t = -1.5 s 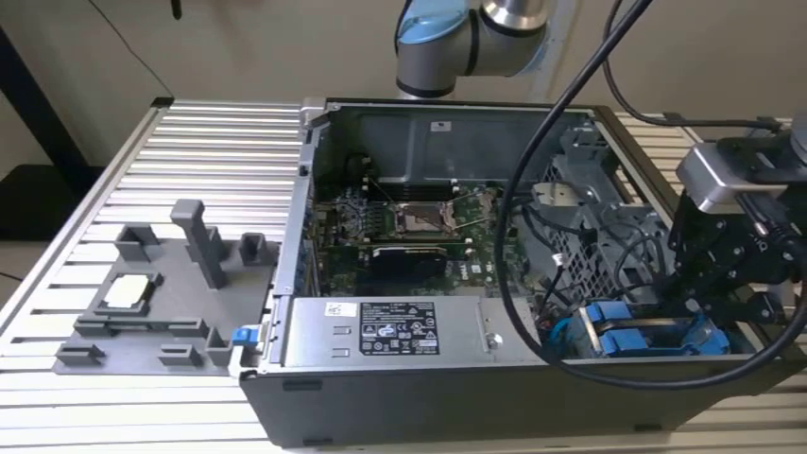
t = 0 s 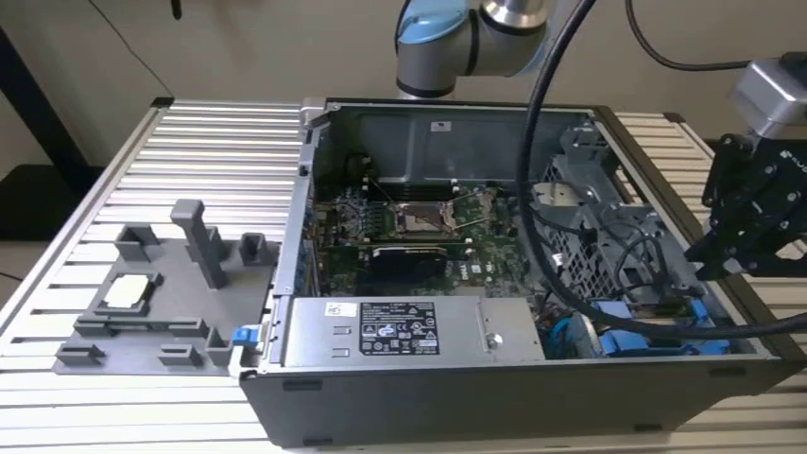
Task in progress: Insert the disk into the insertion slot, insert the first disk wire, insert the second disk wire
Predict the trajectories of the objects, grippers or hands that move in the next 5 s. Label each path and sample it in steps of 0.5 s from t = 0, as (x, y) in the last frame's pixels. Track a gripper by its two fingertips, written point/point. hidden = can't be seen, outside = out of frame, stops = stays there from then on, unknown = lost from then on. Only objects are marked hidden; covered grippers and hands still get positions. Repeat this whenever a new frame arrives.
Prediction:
gripper: (697, 258)/(707, 274) (697, 257)/(707, 273) (686, 242)/(696, 258) (674, 226)/(683, 241) (672, 223)/(680, 237) (661, 222)/(669, 236) (642, 222)/(649, 236) (623, 222)/(630, 236) (604, 222)/(611, 236) (596, 222)/(602, 237) (589, 217)/(595, 231)

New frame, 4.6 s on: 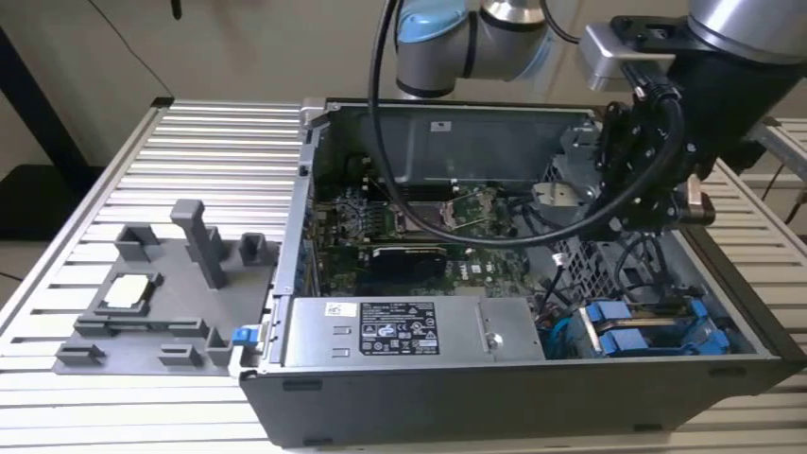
gripper: (595, 222)/(602, 236) (588, 216)/(594, 230) (587, 220)/(594, 234) (586, 220)/(593, 233) (585, 222)/(592, 234) (579, 219)/(587, 231) (579, 222)/(586, 234) (581, 224)/(589, 235) (578, 228)/(587, 239) stops

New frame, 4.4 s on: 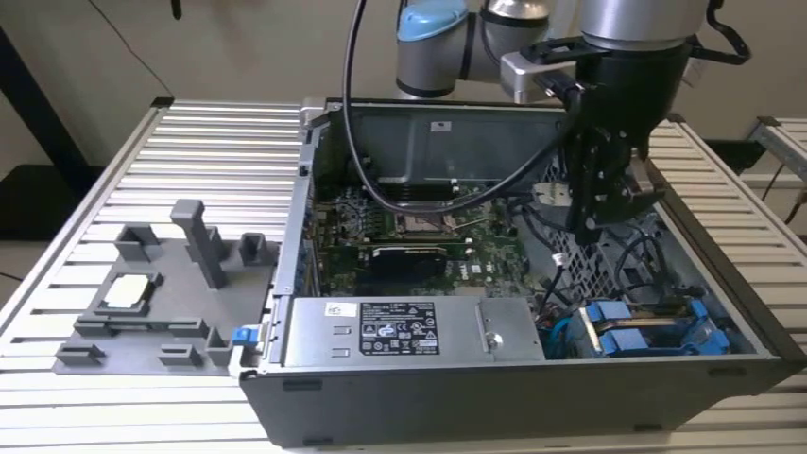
black disk cable with connector: (552, 231) (552, 231) (552, 231) (552, 231) (553, 230) (554, 230) (554, 230) (556, 231) (561, 233) (569, 237) (578, 241)
gripper: (578, 230)/(586, 241) (580, 231)/(589, 242) (581, 231)/(590, 242) (581, 231)/(590, 242) (584, 234)/(587, 239) (584, 234)/(587, 239) (584, 234)/(587, 239) (586, 237)/(589, 241) (595, 247)/(598, 251) (606, 258)/(610, 263) (619, 269)/(623, 274)

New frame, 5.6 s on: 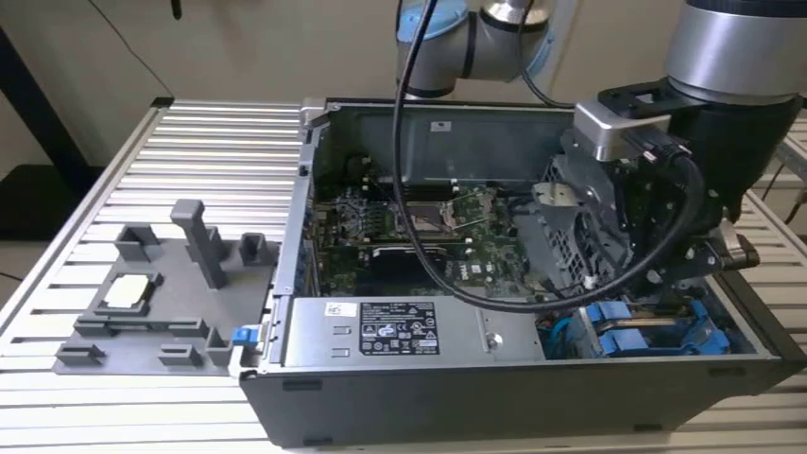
black disk cable with connector: (591, 246) (603, 251) (608, 253) (612, 254) (610, 251) stops
gripper: (637, 283)/(641, 288) (652, 295)/(656, 300) (666, 306)/(672, 312) (669, 306)/(674, 312) (661, 296)/(666, 302) (656, 288)/(660, 294) (651, 279)/(654, 285) (648, 278)/(651, 285) (650, 280)/(653, 286) (653, 284)/(656, 290) (656, 288)/(660, 295)

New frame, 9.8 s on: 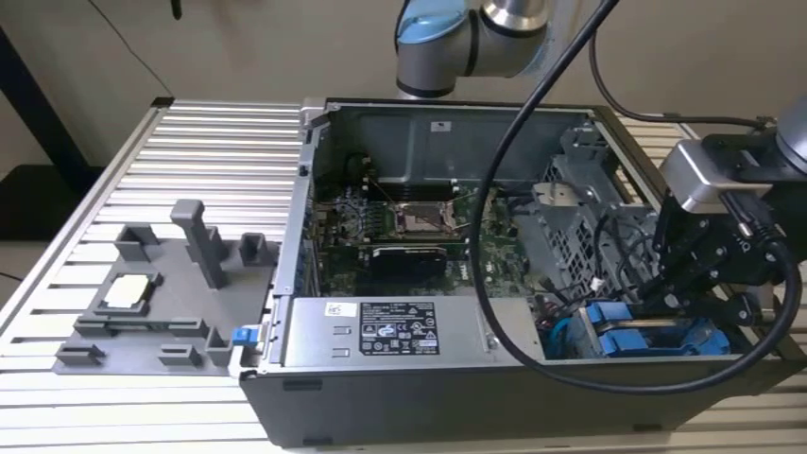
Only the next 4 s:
gripper: (650, 298)/(653, 304) (650, 298)/(653, 305) (648, 294)/(655, 308) (656, 284)/(664, 299) (669, 269)/(677, 284) (683, 254)/(691, 269) (695, 257)/(705, 272) stops

